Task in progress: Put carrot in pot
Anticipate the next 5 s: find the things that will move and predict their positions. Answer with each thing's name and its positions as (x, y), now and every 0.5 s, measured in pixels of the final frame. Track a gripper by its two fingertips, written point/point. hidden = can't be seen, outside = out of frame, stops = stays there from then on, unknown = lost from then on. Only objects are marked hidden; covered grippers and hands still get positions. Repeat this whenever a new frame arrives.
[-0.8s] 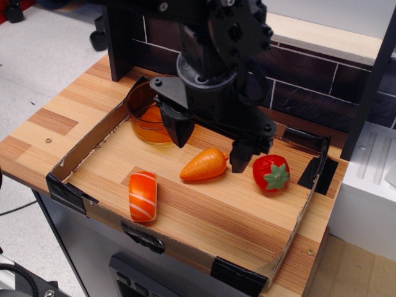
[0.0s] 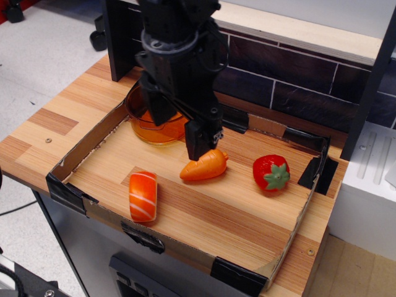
orange toy carrot: (205, 165) (205, 165) (205, 165) (203, 163) (203, 159) (197, 115) (158, 74) (162, 101) (174, 113) stops
black robot gripper: (158, 125)/(196, 160) (193, 122)/(214, 159) (201, 136)/(218, 173) (191, 145)/(210, 181) (193, 150)/(210, 178) (190, 109)/(208, 133) (147, 69)/(169, 93) (126, 67)/(156, 96) (131, 56)/(163, 85) (146, 21)/(178, 48) (155, 0)/(186, 26)

